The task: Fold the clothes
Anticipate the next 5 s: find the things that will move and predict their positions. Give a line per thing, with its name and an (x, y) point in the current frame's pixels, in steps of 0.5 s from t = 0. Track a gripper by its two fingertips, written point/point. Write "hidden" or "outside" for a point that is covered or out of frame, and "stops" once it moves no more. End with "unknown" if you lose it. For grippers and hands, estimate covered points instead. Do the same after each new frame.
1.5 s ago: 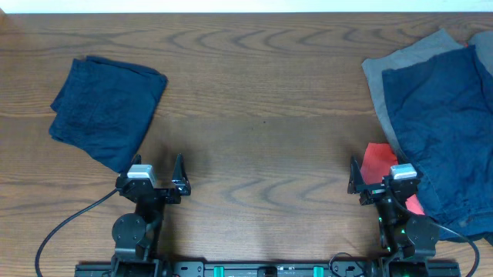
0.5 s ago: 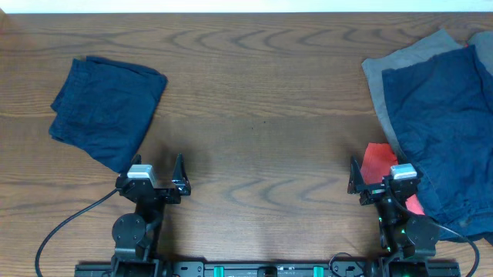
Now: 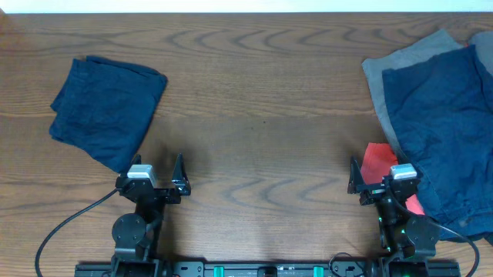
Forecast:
robot's left gripper: (141, 157)/(181, 157) (141, 157)/(181, 157) (141, 157)/(181, 157) (141, 157)/(181, 157) (142, 157)/(181, 157) (148, 170)/(187, 170) (145, 163)/(185, 161) stops
robot's right gripper: (353, 157)/(395, 151) (353, 157)/(395, 151) (353, 157)/(395, 151) (353, 157)/(395, 151) (350, 158)/(391, 151) (353, 162)/(392, 160) (363, 140)/(404, 143) (398, 148)/(432, 160) (403, 152)/(433, 164) (412, 150)/(434, 160) (400, 139)/(426, 149)

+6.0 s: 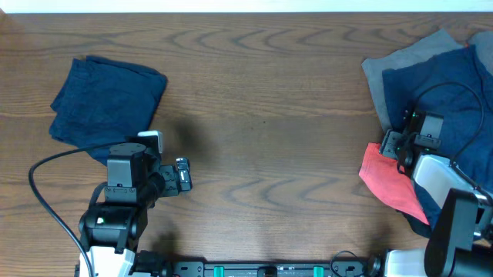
navy blue shorts: (445, 137) (445, 137) (445, 137) (445, 137) (445, 137) (445, 133) (439, 123) (406, 141) (370, 141) (354, 141) (352, 142)
robot's left gripper: (150, 166)/(189, 163) (150, 166)/(189, 163) (150, 166)/(189, 163) (150, 166)/(189, 163) (150, 166)/(189, 163) (150, 166)/(189, 163) (150, 166)/(189, 163) (150, 166)/(189, 163) (150, 166)/(189, 163) (160, 169)/(195, 159) (199, 179)/(227, 167)
robot's right gripper: (388, 140)/(412, 147) (405, 171)/(430, 183) (413, 178)/(435, 190) (410, 183)/(431, 194) (415, 184)/(428, 190) (422, 185)/(422, 185) (401, 131)/(401, 131) (303, 138)/(303, 138) (247, 147)/(265, 137) (329, 136)/(368, 138) (372, 145)/(411, 159)

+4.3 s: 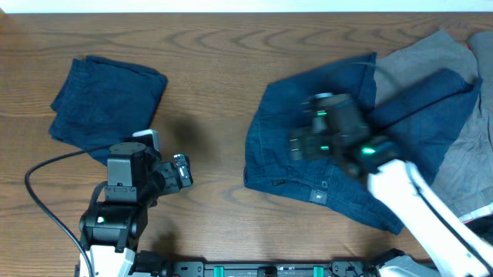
navy blue shorts: (355, 141) (352, 142) (352, 142) (341, 146) (290, 133) (259, 122) (257, 120) (255, 119) (255, 119) (253, 123) (246, 130)
robot's left gripper: (151, 167)/(188, 160) (183, 177)/(214, 165) (224, 176)/(252, 166) (259, 184)/(260, 184) (187, 117)/(189, 116) (160, 153)/(192, 134) (205, 199)/(237, 186) (233, 216)/(263, 202) (238, 211)/(263, 188) (244, 203)/(245, 202) (206, 206)/(206, 206)
robot's right gripper: (288, 139)/(323, 132) (362, 143)/(401, 154) (373, 146)/(412, 161) (374, 147)/(413, 161) (374, 148)/(413, 162) (374, 149)/(413, 163) (371, 152)/(410, 166) (371, 152)/(410, 166) (371, 152)/(410, 166) (371, 152)/(410, 166) (357, 160)/(392, 175)

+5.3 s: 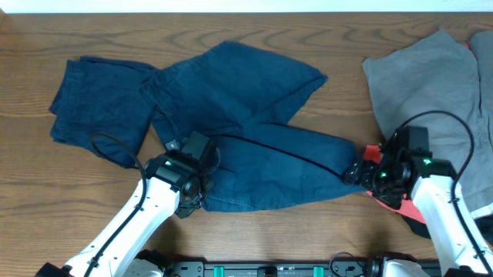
navy blue shorts: (242, 131) (240, 137) (240, 141) (240, 142) (240, 142) (240, 142) (241, 142) (242, 142) (247, 142) (251, 140) (249, 136)
robot's left gripper: (196, 199)/(196, 198) (187, 205)/(187, 205) (183, 213)/(184, 212) (186, 208)/(187, 208) (187, 206)/(188, 205) (187, 206)/(188, 205) (187, 206)/(188, 205) (198, 218)/(198, 217) (200, 217)/(201, 217) (182, 193)/(182, 193) (166, 181)/(167, 180)
robot's right gripper: (343, 176)/(374, 194) (336, 188)/(360, 208) (342, 192)/(348, 198) (348, 209)/(357, 219) (349, 213)/(364, 233) (339, 215)/(351, 235) (347, 212)/(347, 212) (359, 185)/(359, 185) (398, 158)/(398, 158) (389, 100)/(389, 100) (332, 68)/(332, 68)

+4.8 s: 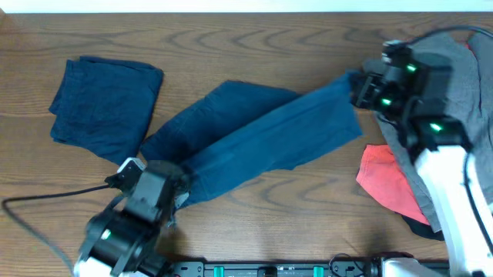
navy blue shorts: (250, 136) (246, 135) (242, 136) (242, 138) (241, 138) (241, 142) (260, 154) (262, 154) (264, 154) (267, 152) (270, 148)
robot's left gripper: (170, 188)/(171, 187) (164, 165)/(165, 164) (154, 166)/(157, 162) (139, 163)/(157, 140) (163, 174)/(184, 155) (171, 185)/(192, 168) stops
robot's right gripper: (347, 75)/(347, 75) (322, 64)/(322, 64) (307, 68)/(310, 68) (318, 75)/(340, 77) (321, 110)/(341, 112) (321, 119)/(321, 119) (350, 157)/(356, 159) (346, 127)/(368, 134) (336, 128)/(359, 135) (339, 123)/(339, 123) (328, 77)/(336, 79)

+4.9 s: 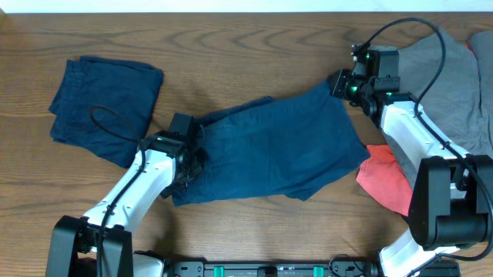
navy blue shorts: (270, 148) (270, 148) (270, 148) (270, 148) (274, 150) (257, 151) (237, 137) (230, 140) (226, 148) (225, 156) (226, 157)
robot's left gripper: (169, 187)/(193, 172) (166, 184)/(194, 170) (158, 170)/(191, 152) (170, 170)/(200, 156) (195, 167)/(196, 166) (178, 157)/(179, 157) (174, 134)/(175, 134) (176, 132)/(177, 131) (176, 116)/(177, 115) (187, 117)/(187, 117) (186, 119)/(187, 118)
robot's right gripper: (330, 78)/(334, 79) (328, 109)/(337, 112) (331, 128)/(344, 132) (335, 130)/(348, 134) (336, 132)/(347, 134) (302, 136)/(302, 136) (244, 147)/(244, 147) (236, 148)/(236, 148) (198, 180)/(198, 180) (227, 162)/(229, 161) (288, 155)/(290, 154)

